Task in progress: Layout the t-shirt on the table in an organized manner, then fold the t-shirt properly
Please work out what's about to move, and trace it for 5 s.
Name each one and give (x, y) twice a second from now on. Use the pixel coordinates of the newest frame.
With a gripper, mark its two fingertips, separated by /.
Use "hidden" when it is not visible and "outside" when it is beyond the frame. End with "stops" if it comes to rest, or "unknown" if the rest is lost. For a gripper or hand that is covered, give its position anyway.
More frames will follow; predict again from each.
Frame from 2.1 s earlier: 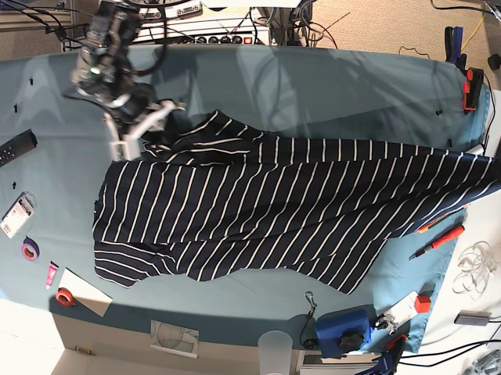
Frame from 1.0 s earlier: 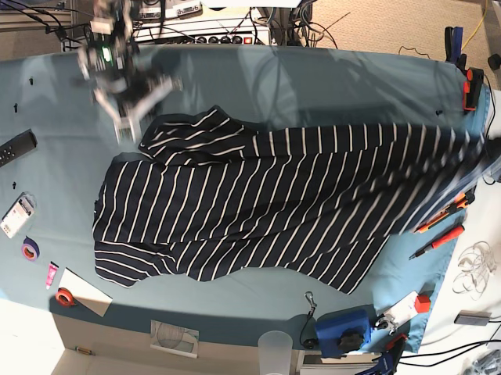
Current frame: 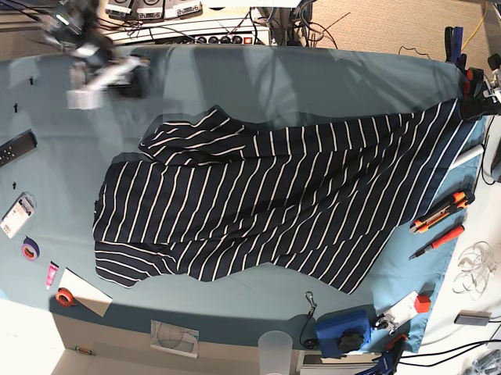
navy striped t-shirt: (271, 195) (271, 195) (271, 195) (271, 192) (274, 181) (277, 172) stops
robot's left gripper: (467, 122)/(466, 122) (467, 122)/(466, 122) (467, 122)/(466, 122) (467, 121)/(466, 121) (466, 120)/(465, 121) (456, 84)/(455, 84) (465, 96)/(464, 96) (471, 102)/(470, 102) (471, 102)/(470, 102) (471, 108)/(471, 108) (471, 109)/(470, 109)
robot's right gripper: (145, 91)/(132, 91) (192, 123)/(181, 123) (214, 148)/(206, 148) (192, 145)/(191, 145) (135, 105)/(134, 105) (76, 86)/(76, 86) (92, 76)/(78, 78) (121, 118)/(108, 120) (151, 120)/(148, 121) (145, 67)/(144, 68) (108, 44)/(107, 45)

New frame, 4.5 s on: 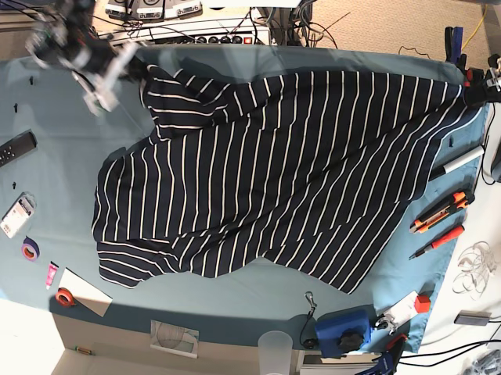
navy striped t-shirt: (279, 172) (277, 170) (276, 169) (264, 184) (250, 203) (248, 210) (255, 211) (262, 211) (263, 211) (259, 215) (255, 219)
robot's left gripper: (471, 108)/(471, 108) (471, 109)/(470, 109) (474, 115)/(473, 115) (478, 170)/(477, 170) (483, 280)/(482, 279) (492, 252)/(491, 252) outside stops
robot's right gripper: (145, 67)/(144, 68) (108, 44)/(107, 45) (102, 54)/(101, 55) (31, 178)/(30, 178) outside (109, 182)/(108, 182) (184, 119)/(178, 120) (236, 141)/(233, 143) (274, 140)/(262, 145) (272, 139)/(271, 140) (173, 180)/(172, 181)

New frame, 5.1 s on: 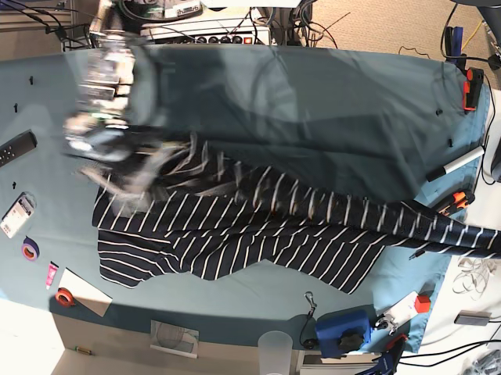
navy striped t-shirt: (254, 220) (263, 203) (273, 186) (278, 175) (279, 170) (280, 165) stops
robot's left gripper: outside (482, 193)/(481, 192) (469, 126)/(468, 126) (482, 117)/(481, 117) (479, 91)/(478, 92) (479, 92)/(477, 92) outside/(496, 115) (485, 199)/(471, 196) (392, 281)/(375, 267) (374, 300)/(355, 292) (402, 258)/(385, 252)
robot's right gripper: (152, 178)/(151, 179) (144, 119)/(143, 119) (141, 130)/(140, 131) (85, 100)/(84, 100) (56, 94)/(55, 94) (39, 122)/(39, 122) (76, 145)/(76, 145) (76, 146)/(76, 146) (84, 138)/(83, 138) (87, 134)/(87, 134) (89, 127)/(89, 127)

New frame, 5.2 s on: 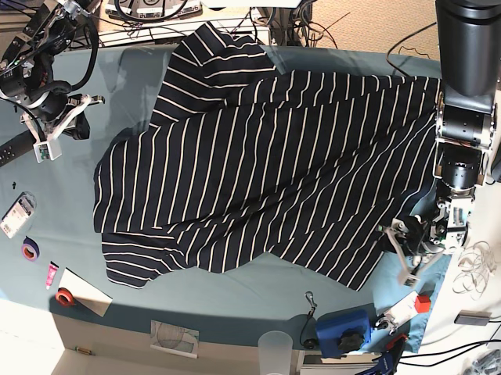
navy striped t-shirt: (282, 165) (282, 165) (294, 169) (302, 173) stops
small black screw: hidden hidden hidden hidden hidden (31, 81) (31, 81) (31, 81) (31, 81) (28, 87) (25, 92)
robot's left gripper: (397, 251)/(381, 245) (372, 253)/(371, 253) (445, 300)/(444, 300) (451, 315)/(432, 312) (463, 320)/(455, 320) outside outside stops
robot's right gripper: (89, 127)/(89, 128) (89, 127)/(89, 128) (89, 127)/(89, 127) (91, 127)/(87, 128) (94, 134)/(85, 136) (126, 84)/(118, 85) (183, 50)/(174, 52) (191, 61)/(182, 63) (193, 71)/(187, 71) (226, 66)/(219, 66) (222, 58)/(220, 58)

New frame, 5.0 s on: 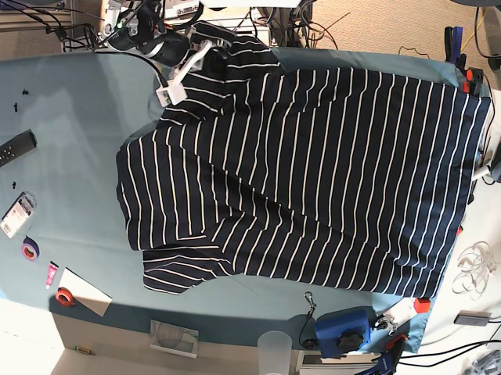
navy striped t-shirt: (302, 173) (298, 173) (293, 172) (288, 170) stops
robot's left gripper: outside outside (462, 134)/(461, 134) (465, 129)/(457, 127) (451, 106)/(441, 105) (463, 116)/(451, 115) (445, 109)/(434, 108) (440, 106)/(439, 106) (469, 120)/(467, 120) (458, 81)/(446, 82) (458, 86)/(446, 89)
robot's right gripper: (222, 58)/(220, 58) (185, 70)/(184, 70) (152, 68)/(151, 68) (149, 67)/(149, 68) (149, 68)/(148, 68) (149, 68)/(148, 68) (148, 68)/(147, 68) (151, 81)/(150, 81) (164, 85)/(163, 86) (160, 82)/(160, 82) (160, 82)/(160, 82)

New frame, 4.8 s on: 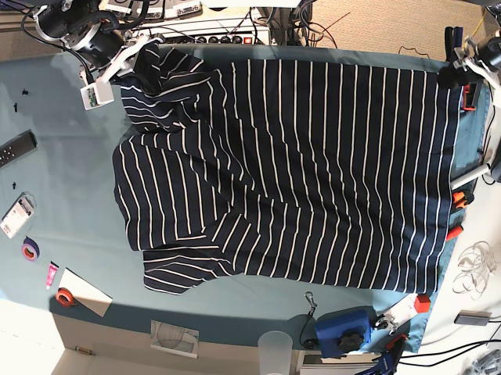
navy striped t-shirt: (286, 169) (285, 169) (285, 169) (285, 171) (284, 175) (284, 177) (283, 175) (282, 175) (282, 175) (282, 174) (278, 189)
robot's left gripper: (458, 84)/(446, 88) (435, 91)/(422, 92) (427, 100)/(426, 100) (445, 106)/(445, 106) (457, 141)/(457, 141) (471, 150)/(470, 150) (471, 121)/(458, 121) (436, 108)/(423, 107) (423, 100)/(422, 100) (445, 111)/(444, 111) (459, 155)/(458, 155)
robot's right gripper: (160, 82)/(160, 82) (160, 82)/(160, 82) (162, 83)/(162, 83) (171, 88)/(170, 88) (135, 107)/(134, 107) (151, 80)/(151, 81) (151, 80)/(151, 80) (151, 80)/(151, 80) (151, 80)/(151, 80) (151, 80)/(151, 80) (136, 108)/(135, 109)

